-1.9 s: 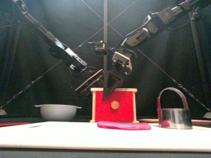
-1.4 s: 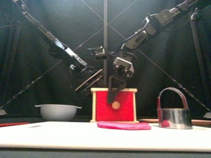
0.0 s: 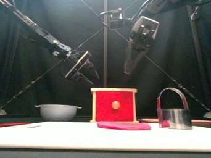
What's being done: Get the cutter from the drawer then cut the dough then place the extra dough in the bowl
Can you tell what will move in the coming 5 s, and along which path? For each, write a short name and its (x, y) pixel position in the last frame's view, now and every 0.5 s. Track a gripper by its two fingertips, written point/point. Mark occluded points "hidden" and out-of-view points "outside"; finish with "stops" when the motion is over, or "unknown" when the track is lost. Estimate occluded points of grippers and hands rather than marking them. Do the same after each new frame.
round metal cutter with handle: (174, 111) (174, 111) (174, 111) (174, 111) (174, 111) (174, 111) (173, 111) (168, 107) (150, 97) (134, 93) (129, 97)
robot's left gripper: (90, 82)/(99, 73) (80, 66)/(85, 54) (78, 55)/(78, 37) (73, 67)/(70, 48) (73, 67)/(71, 49) (73, 68)/(71, 49) (72, 69)/(70, 50) (72, 70)/(70, 51) (72, 70)/(70, 52) (71, 71)/(70, 53) (70, 72)/(69, 54)
robot's right gripper: (128, 64)/(126, 67) (157, 56)/(151, 65) (175, 59)/(166, 69) (170, 68)/(163, 77) (167, 72)/(161, 81) (169, 79)/(163, 87) (169, 82)/(164, 88) (166, 80)/(162, 85) (149, 65)/(147, 70) (128, 65)/(128, 70) (122, 68)/(122, 73)

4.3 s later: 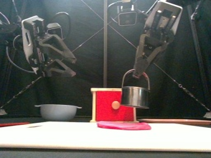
round metal cutter with handle: (136, 91) (131, 95) (127, 100) (123, 104) (122, 107) stops
robot's right gripper: (136, 64)/(134, 70) (124, 67)/(124, 72) (122, 70)/(123, 75) (122, 74)/(123, 79) (121, 77)/(121, 82) (120, 78)/(121, 82) (120, 78)/(121, 83) (123, 82)/(124, 86) (126, 84)/(127, 88) (126, 85)/(127, 89) (125, 85)/(126, 89)

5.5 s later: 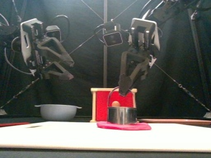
robot's left gripper: (69, 73)/(68, 55) (69, 74)/(68, 56) (69, 73)/(68, 55) (69, 74)/(68, 56) (69, 74)/(68, 56) (68, 74)/(68, 56) (69, 74)/(68, 56) (69, 73)/(66, 55) (84, 90)/(81, 77) (94, 100)/(93, 89) (96, 107)/(96, 98)
robot's right gripper: (127, 86)/(129, 91) (127, 88)/(129, 92) (127, 89)/(129, 93) (125, 88)/(127, 94) (127, 92)/(129, 99) (125, 81)/(127, 90) (126, 77)/(128, 86) (124, 76)/(125, 85) (123, 81)/(124, 89) (123, 84)/(124, 90) (124, 88)/(125, 94)

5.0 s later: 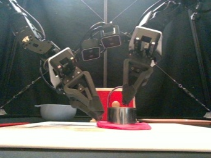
robot's left gripper: (96, 107)/(96, 98) (97, 110)/(97, 102) (97, 109)/(97, 101) (100, 96)/(100, 85) (97, 92)/(95, 81) (93, 87)/(91, 76) (91, 86)/(91, 73) (86, 95)/(93, 81) (79, 102)/(91, 87) (80, 107)/(95, 91) (83, 109)/(97, 94)
robot's right gripper: (124, 88)/(125, 94) (124, 89)/(125, 94) (124, 89)/(125, 94) (125, 89)/(126, 94) (124, 89)/(125, 94) (127, 90)/(128, 96) (129, 92)/(129, 97) (130, 93)/(130, 98) (130, 93)/(130, 97) (129, 92)/(128, 96) (128, 91)/(128, 95)

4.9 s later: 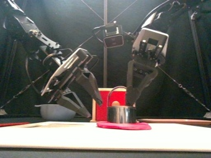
round metal cutter with handle: (122, 108) (122, 108) (122, 108) (122, 108) (122, 108) (122, 108) (122, 108) (122, 107) (121, 104) (121, 101) (120, 98)
flat pink dough: (124, 126) (124, 126) (124, 126) (124, 126) (124, 126) (124, 126) (125, 125) (125, 125) (125, 123) (124, 121) (123, 118)
robot's left gripper: (83, 109)/(98, 93) (88, 106)/(95, 98) (90, 106)/(97, 99) (93, 106)/(100, 98) (92, 110)/(99, 103) (94, 112)/(102, 104) stops
robot's right gripper: (128, 91)/(128, 95) (128, 91)/(128, 95) (128, 91)/(127, 95) (128, 91)/(128, 95) (128, 91)/(127, 95) (128, 91)/(127, 95) (128, 92)/(128, 95) (127, 91)/(127, 93) (126, 88)/(126, 91) (126, 84)/(125, 87) (125, 81)/(125, 84)

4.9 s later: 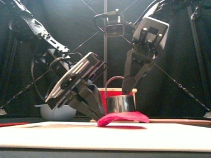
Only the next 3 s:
round metal cutter with handle: (120, 98) (119, 95) (119, 93) (118, 90) (118, 88) (118, 85) (118, 84)
flat pink dough: (123, 118) (123, 117) (122, 115) (122, 114) (122, 113) stops
robot's right gripper: (125, 80)/(125, 84) (125, 79)/(124, 83) (125, 77)/(124, 80) (122, 74)/(122, 78) (122, 73)/(122, 77) (123, 70)/(122, 74) (123, 67)/(123, 71)

